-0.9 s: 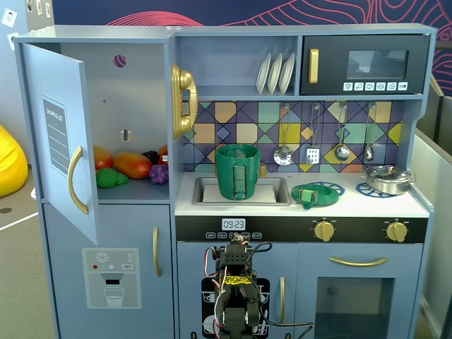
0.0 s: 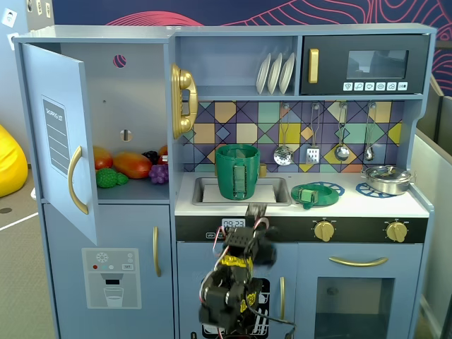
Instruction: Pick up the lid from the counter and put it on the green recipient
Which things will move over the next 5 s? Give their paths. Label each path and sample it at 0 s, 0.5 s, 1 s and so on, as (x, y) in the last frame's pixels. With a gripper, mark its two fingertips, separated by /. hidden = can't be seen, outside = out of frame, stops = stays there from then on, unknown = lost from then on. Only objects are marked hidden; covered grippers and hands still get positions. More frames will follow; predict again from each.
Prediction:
round green lid: (315, 195) (315, 195) (315, 195) (315, 195) (315, 195) (313, 191) (304, 172) (294, 152) (268, 137) (243, 134) (236, 139)
black robot gripper: (258, 230)/(266, 231) (271, 218)/(283, 220) (283, 206)/(300, 208) (294, 196)/(314, 199) (300, 194)/(314, 197) (303, 189)/(312, 191) (294, 170)/(304, 172) (285, 152)/(295, 153) (262, 137)/(272, 138) (241, 134)/(252, 135) (234, 139)/(246, 140)

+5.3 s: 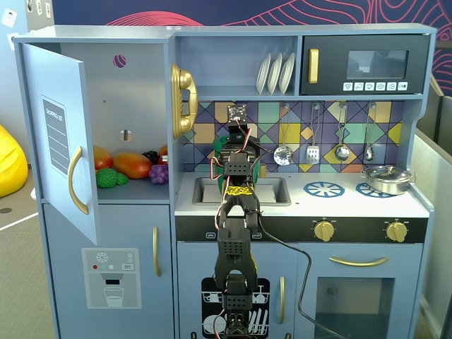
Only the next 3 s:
black robot gripper: (234, 143)/(246, 143) (234, 147)/(248, 148) (221, 140)/(246, 143) (217, 151)/(243, 154) (232, 199)/(243, 200) (240, 236)/(245, 237) (237, 244)/(242, 244)

